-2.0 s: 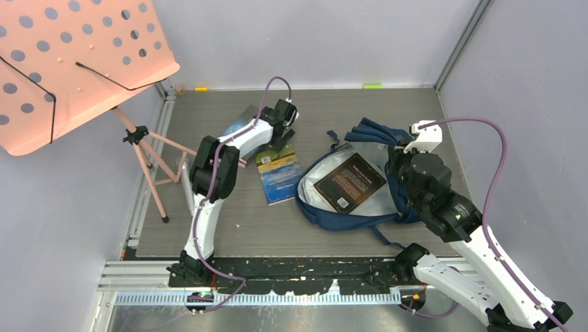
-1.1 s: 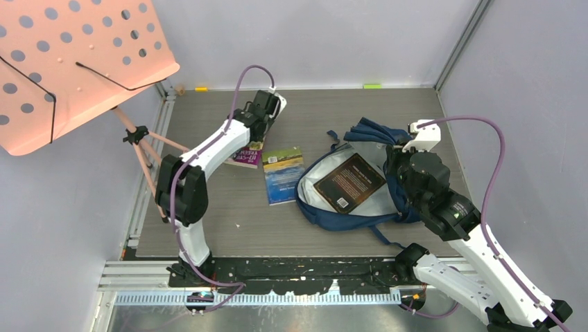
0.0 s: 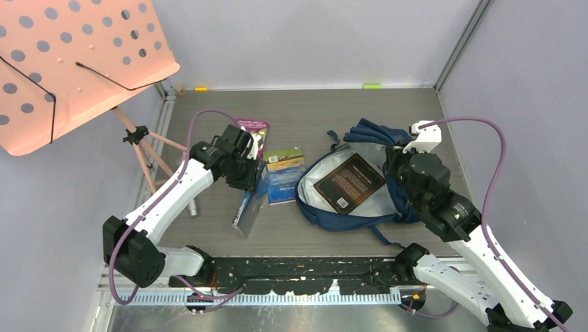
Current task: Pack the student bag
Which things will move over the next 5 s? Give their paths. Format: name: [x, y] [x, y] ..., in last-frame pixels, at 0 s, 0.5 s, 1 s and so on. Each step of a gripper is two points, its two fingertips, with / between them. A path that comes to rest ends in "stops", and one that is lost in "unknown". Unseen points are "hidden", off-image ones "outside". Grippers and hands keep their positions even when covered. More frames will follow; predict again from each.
navy blue backpack: [360, 178] [360, 178] [361, 178] [362, 177] [362, 178] [363, 179] [364, 181] [365, 183] [365, 183] [367, 185] [373, 187]
dark blue hardcover book: [251, 201] [251, 200] [267, 196] [308, 187] [331, 184] [340, 184] [349, 184] [354, 184] [354, 185] [354, 186] hidden
robot's left gripper: [250, 189]/[254, 190] [246, 196]/[254, 198] [260, 184]/[265, 184] [313, 189]/[317, 188] [325, 177]/[328, 174] [352, 177]/[356, 175] [331, 176]/[353, 173] [260, 145]/[285, 144] [232, 133]/[255, 129] [224, 125]/[247, 121] [227, 140]/[249, 135]
robot's right gripper: [390, 148]/[392, 148] [388, 147]/[391, 147] [388, 147]/[390, 148] [384, 147]/[387, 147] [382, 146]/[384, 146] [381, 147]/[384, 147] [385, 150]/[388, 150] [390, 155]/[393, 155] [393, 153]/[396, 153] [379, 157]/[401, 160] [359, 134]/[385, 136]

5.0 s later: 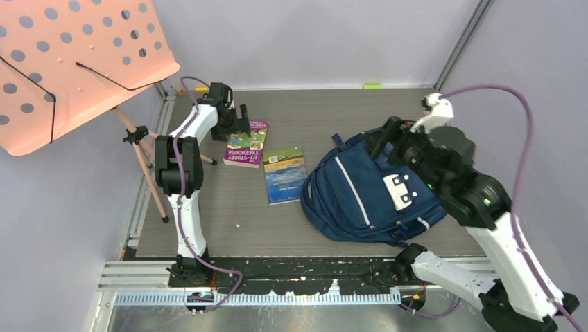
purple paperback book: [247, 143] [251, 143] [260, 147] [264, 141] [266, 122] [267, 113] [265, 101] [263, 83] [262, 76] [262, 88] [257, 123]
robot's left gripper: [227, 140]/[249, 134] [235, 152]/[251, 146] [251, 152]/[253, 151] [253, 150]/[256, 148] [255, 129]/[257, 128] [256, 123]/[258, 121] [255, 119]/[258, 116] [254, 105]/[262, 97] [257, 92]/[257, 86] [257, 96]/[257, 94] [248, 133]/[251, 131]
robot's right gripper: [362, 135]/[388, 137] [306, 121]/[327, 124] [279, 122]/[294, 126] [280, 130]/[292, 136] [288, 95]/[295, 101] [283, 112]/[293, 118] [273, 115]/[275, 116] [270, 90]/[272, 92] [270, 82]/[271, 84] [275, 95]/[282, 96] [312, 135]/[327, 131]

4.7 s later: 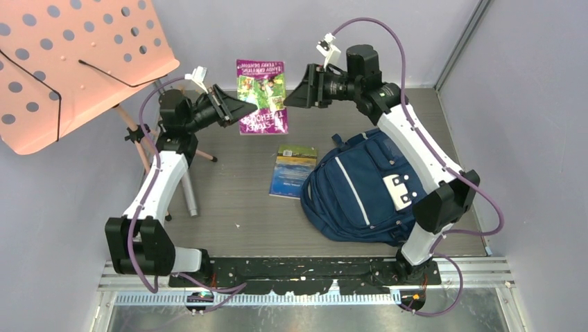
purple paperback book: [262, 97] [254, 136] [254, 148] [255, 151] [264, 159] [297, 168] [329, 176] [344, 184] [344, 191] stops
robot's left gripper: [254, 107]/[255, 105] [247, 147]/[251, 145] [247, 156]/[250, 153] [246, 158]/[250, 155] [258, 166]/[262, 165] [292, 171]/[295, 169] [332, 175]/[335, 171] [332, 184]/[346, 173] [319, 176]/[331, 170] [320, 184]/[332, 180] [338, 192]/[345, 189]
robot's right gripper: [284, 103]/[295, 103] [319, 168]/[337, 162] [329, 189]/[347, 181] [332, 189]/[346, 182] [344, 171]/[344, 171] [356, 154]/[357, 154] [352, 150]/[352, 150] [352, 149]/[352, 149] [352, 151]/[353, 151] [351, 152]/[352, 152] [355, 155]/[356, 155]

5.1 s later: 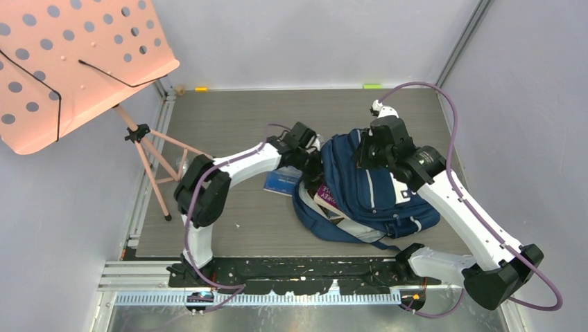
blue and green landscape-cover book: [290, 169] [290, 169] [290, 169] [290, 169] [289, 169] [275, 178] [269, 183] [269, 182] [268, 180] [267, 179] [266, 160]
robot's left gripper: [328, 191]/[340, 185] [272, 156]/[289, 146] [262, 162]/[280, 153] [258, 164]/[277, 157] [254, 167]/[273, 161] [241, 179]/[260, 170] [246, 190]/[261, 181] [251, 189]/[258, 185] [251, 191]/[257, 187] [251, 194]/[257, 190] [243, 167]/[260, 156]
robot's right gripper: [356, 157]/[356, 157] [348, 157]/[367, 159] [312, 134]/[331, 135] [313, 150]/[328, 151] [302, 154]/[314, 156] [272, 155]/[281, 156] [279, 164]/[290, 165] [273, 168]/[281, 169] [269, 166]/[275, 167] [270, 170]/[271, 170] [273, 145]/[274, 145]

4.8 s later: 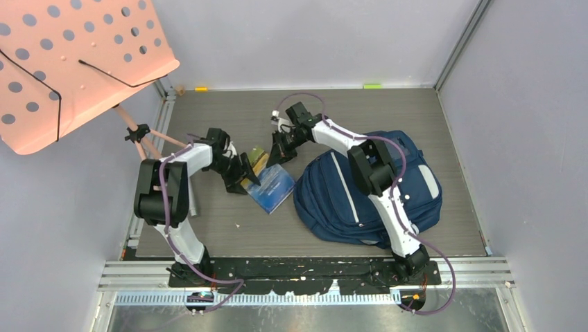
blue and green landscape-cover book: [266, 180] [266, 136] [265, 92] [266, 102] [257, 135] [254, 185] [256, 196] [275, 198] [294, 200] [325, 189] [343, 181]
robot's left gripper: [247, 192]/[259, 183] [241, 126]/[256, 116] [246, 97]/[251, 85] [254, 96]/[255, 95] [246, 131]/[247, 130] [245, 176]/[247, 175] [247, 190]/[248, 190] [253, 200]/[254, 199] [288, 193]/[289, 193] [319, 181]/[320, 180] [345, 171]/[346, 171]
robot's right gripper: [268, 167]/[269, 167] [286, 101]/[287, 101] [279, 82]/[279, 83] [279, 94]/[285, 95] [308, 143]/[325, 139] [324, 195]/[340, 188] [334, 193]/[336, 193] [353, 177]/[354, 177] [359, 174]/[360, 174] [356, 177]/[357, 176] [355, 175]/[355, 175]

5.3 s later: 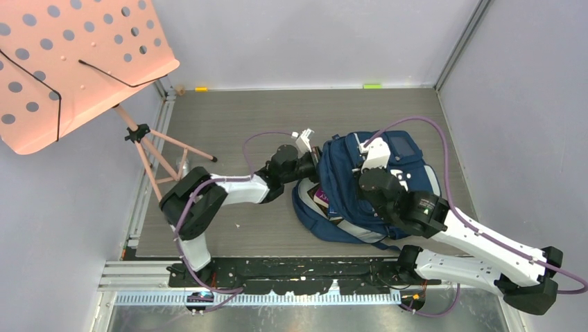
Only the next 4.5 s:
navy blue backpack: [367, 189] [366, 188] [366, 188] [366, 189] [367, 189] [366, 189] [354, 186] [338, 182] [323, 177] [323, 177]
blue and green landscape-cover book: [345, 181] [349, 182] [349, 182] [345, 188] [344, 190] [344, 191] [335, 191] [323, 191] [311, 191] [310, 191]
robot's left gripper: [343, 171]/[344, 170] [349, 169]/[350, 169] [350, 168]/[351, 168] [337, 182]/[339, 181] [301, 173]/[321, 179] [290, 180]/[309, 189] [284, 184]/[285, 185] [265, 201]/[266, 201] [256, 204]/[269, 205] [264, 199]/[264, 200]
robot's right gripper: [356, 174]/[356, 174] [363, 172]/[364, 172] [362, 171]/[363, 171] [355, 176]/[355, 176] [354, 176]/[355, 176] [354, 177]/[354, 177] [341, 175]/[341, 175] [302, 168]/[302, 168] [310, 171]/[324, 162] [299, 188]/[315, 174]

